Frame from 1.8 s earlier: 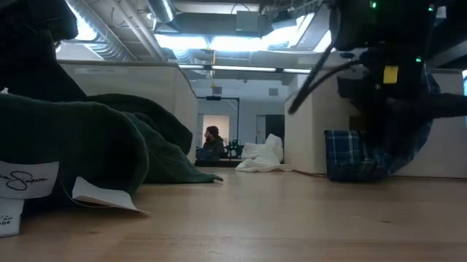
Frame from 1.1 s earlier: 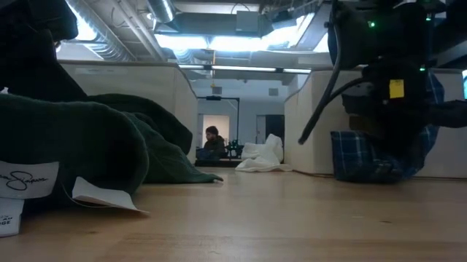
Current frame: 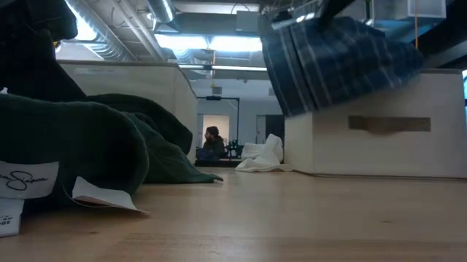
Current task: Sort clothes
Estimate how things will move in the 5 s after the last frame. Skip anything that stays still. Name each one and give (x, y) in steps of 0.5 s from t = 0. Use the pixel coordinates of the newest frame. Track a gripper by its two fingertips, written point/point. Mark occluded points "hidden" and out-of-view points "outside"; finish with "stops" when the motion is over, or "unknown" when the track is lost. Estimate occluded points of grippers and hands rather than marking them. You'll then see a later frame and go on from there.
blue plaid cloth: (333, 61) (355, 45) (358, 73) hidden hidden hidden hidden hidden hidden hidden hidden
left gripper: (98, 116)/(93, 119) (98, 116)/(93, 119) (98, 116)/(93, 119) (102, 110)/(98, 112) (117, 80)/(119, 79) (182, 37)/(191, 28) (249, 54)/(262, 50) (262, 107)/(276, 107) (264, 138)/(277, 142) (257, 152)/(271, 155) outside
right gripper: (320, 25)/(325, 26) (331, 18)/(336, 20) (341, 64)/(347, 65) (338, 90)/(346, 91) (340, 67)/(349, 67) (328, 52)/(337, 54) (322, 58)/(329, 61) (326, 63)/(331, 66) (327, 65)/(332, 68) (326, 67)/(331, 69) outside

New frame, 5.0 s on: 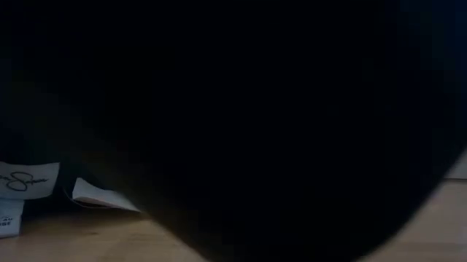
white cloth: hidden hidden (263, 157) (262, 148) (263, 106) (207, 55) (155, 45) (125, 55) hidden hidden hidden
left gripper: outside outside (274, 140)/(277, 140) (275, 120)/(279, 119) (269, 55)/(273, 54) outside outside (144, 48)/(149, 48) (145, 85)/(153, 84) (144, 83)/(158, 81) (142, 82)/(162, 79)

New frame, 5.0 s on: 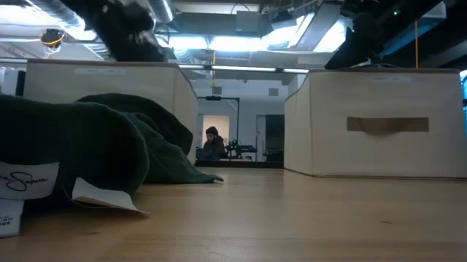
dark green garment: (91, 151) (91, 151) (91, 151) (91, 151) (91, 151) (91, 151) (104, 154) (118, 154) (125, 149) (125, 149) (146, 143)
teal garment: hidden hidden hidden hidden hidden (6, 127) (17, 119) (28, 113) hidden hidden hidden
left gripper: (142, 82)/(162, 79) (135, 45)/(174, 40) (116, 29)/(156, 23) (60, 41)/(90, 38) (10, 90)/(22, 85) (20, 134)/(34, 130) (65, 150)/(76, 147) (102, 158)/(109, 156) (117, 164)/(123, 162) (123, 166)/(128, 164) (124, 167)/(129, 165)
right gripper: (325, 67)/(330, 69) (324, 67)/(329, 69) (322, 59)/(327, 62) (314, 21)/(322, 25) (271, 5)/(289, 8) (208, 68)/(218, 80) (181, 99)/(193, 118) (170, 114)/(184, 135) (164, 138)/(174, 146) (161, 144)/(166, 148) (179, 112)/(185, 116)

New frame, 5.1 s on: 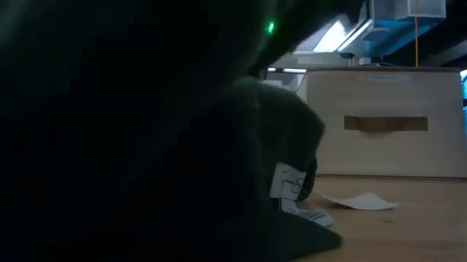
dark green garment: (150, 142) (191, 121) (261, 67) (294, 61) (326, 55) (359, 49) (350, 81) (351, 101) (354, 106) stops
left gripper: (124, 167)/(129, 165) (124, 169)/(129, 167) (133, 171)/(137, 167) (138, 170)/(142, 165) (143, 169)/(147, 164) (147, 167)/(152, 162) stops
right gripper: (182, 106)/(188, 109) (230, 11)/(237, 12) outside outside outside (369, 18)/(375, 18) (371, 81)/(378, 81) (368, 119)/(375, 119) (358, 123)/(372, 123) (354, 98)/(374, 100) (342, 70)/(356, 72)

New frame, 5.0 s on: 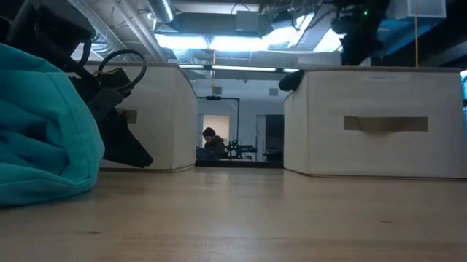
teal garment: (44, 130) (44, 130) (44, 130) (44, 130) (44, 130) (44, 130) (44, 130) (44, 130) (46, 132) (55, 138) (64, 143)
left gripper: (149, 166)/(153, 161) (147, 167)/(152, 162) (147, 168)/(151, 163) (146, 169)/(151, 164) (146, 170)/(150, 164) (134, 155)/(139, 151) (114, 132)/(119, 127) (71, 128)/(77, 124) (25, 134)/(31, 131) (22, 131)/(27, 128) (18, 127)/(24, 124)
right gripper: (342, 70)/(356, 72) (321, 98)/(336, 102) (337, 116)/(350, 120) (328, 100)/(339, 103) (303, 59)/(310, 66) (257, 35)/(264, 48) (196, 24)/(208, 41) (106, 57)/(144, 75) (24, 111)/(91, 128) (62, 128)/(99, 140) (100, 146)/(108, 152)

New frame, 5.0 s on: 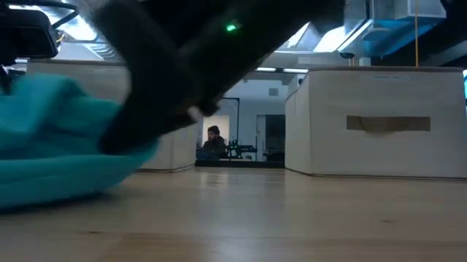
teal garment: (64, 143) (130, 151) (176, 152) (185, 151) (187, 152) (189, 153) (190, 153) (185, 159) (182, 161) (203, 133) (230, 97)
left gripper: (18, 127)/(24, 124) (55, 113)/(60, 109) (99, 114)/(105, 109) (131, 135)/(136, 130) (133, 147)/(138, 143) (135, 147)/(140, 143) (135, 147)/(140, 143) (132, 146)/(137, 141) (134, 146)/(139, 141) (133, 142)/(138, 137) (131, 137)/(136, 132)
right gripper: (100, 146)/(108, 152) (230, 150)/(236, 153) (297, 131)/(303, 132) (293, 114)/(299, 116) (265, 100)/(275, 106) (214, 70)/(232, 87) (195, 108)/(221, 119) (194, 139)/(215, 144) (199, 151)/(208, 153) (219, 122)/(225, 124) (241, 84)/(248, 86)

